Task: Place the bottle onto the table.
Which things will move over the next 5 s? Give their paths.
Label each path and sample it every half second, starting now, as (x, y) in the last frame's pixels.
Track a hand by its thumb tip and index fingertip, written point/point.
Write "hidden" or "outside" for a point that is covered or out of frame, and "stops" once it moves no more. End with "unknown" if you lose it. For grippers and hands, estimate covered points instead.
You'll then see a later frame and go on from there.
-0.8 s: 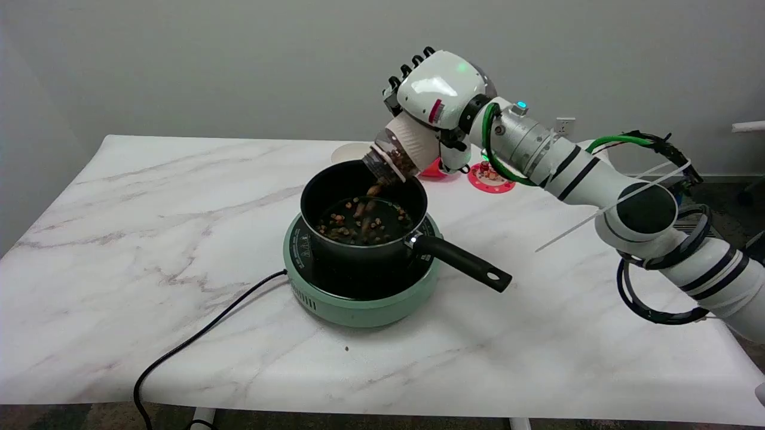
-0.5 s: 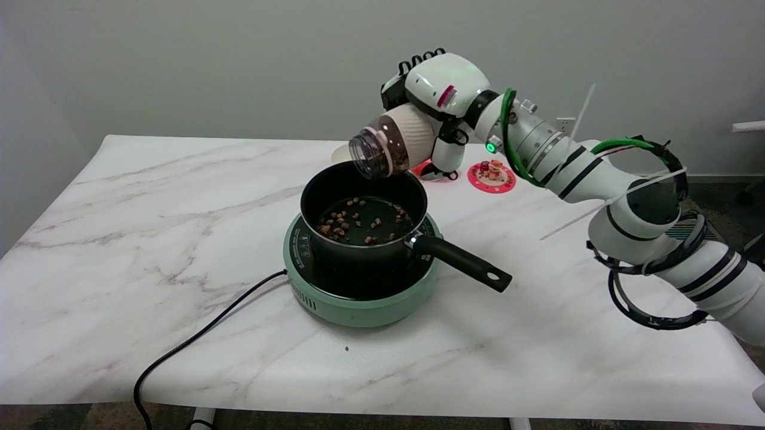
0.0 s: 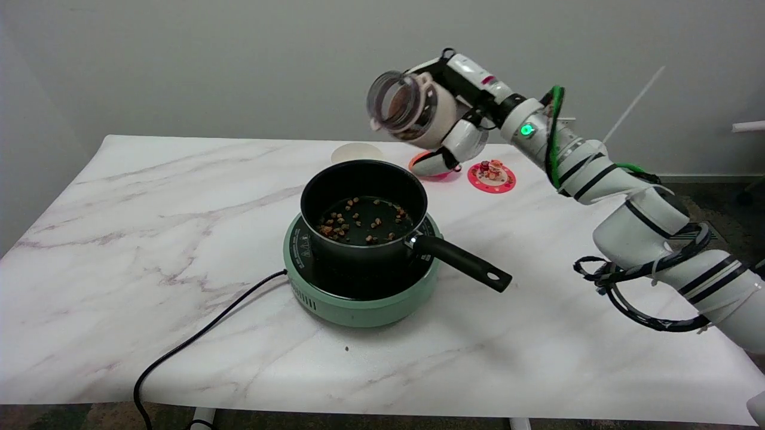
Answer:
clear bottle with beige sleeve: (432, 117) (519, 106) (581, 146) (565, 162) (547, 175) (530, 183) (525, 190) (526, 194) stops
black and white brush: hidden hidden hidden hidden hidden hidden hidden hidden (691, 105) (489, 148) (287, 190)
five-fingered robot hand (right): (416, 168)/(405, 86) (493, 148)/(504, 96) (547, 178)/(558, 136) (534, 185)/(548, 148) (517, 191)/(533, 159) (501, 198)/(517, 167) (494, 204)/(514, 172) (497, 211)/(519, 176) (514, 217)/(533, 178) (544, 228)/(548, 179) (574, 239)/(564, 179)
human hand (left): outside outside outside outside outside outside outside outside (720, 101)/(704, 88) (510, 147)/(494, 131) (299, 193)/(285, 174)

